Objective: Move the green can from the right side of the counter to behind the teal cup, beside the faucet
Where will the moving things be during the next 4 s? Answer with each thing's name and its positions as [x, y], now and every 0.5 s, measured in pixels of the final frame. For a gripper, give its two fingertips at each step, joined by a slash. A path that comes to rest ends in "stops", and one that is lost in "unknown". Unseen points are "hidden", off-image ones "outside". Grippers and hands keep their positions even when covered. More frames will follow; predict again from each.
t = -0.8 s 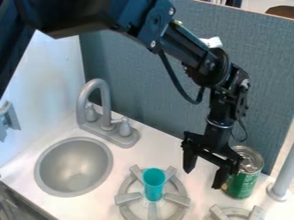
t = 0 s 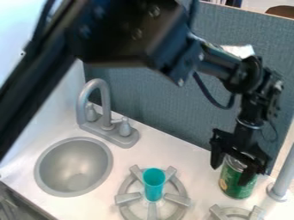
green can: [242, 173] [242, 173] [238, 173] [230, 173] [222, 173] [203, 163] [178, 148] [161, 145] [154, 147]
black robot gripper: [215, 167]/[241, 184] [220, 164]/[246, 183] [221, 162]/[247, 183] [217, 163]/[241, 183] [212, 164]/[236, 184] [194, 155]/[216, 174] [169, 142]/[190, 159] [154, 137]/[177, 151] [147, 136]/[173, 149]

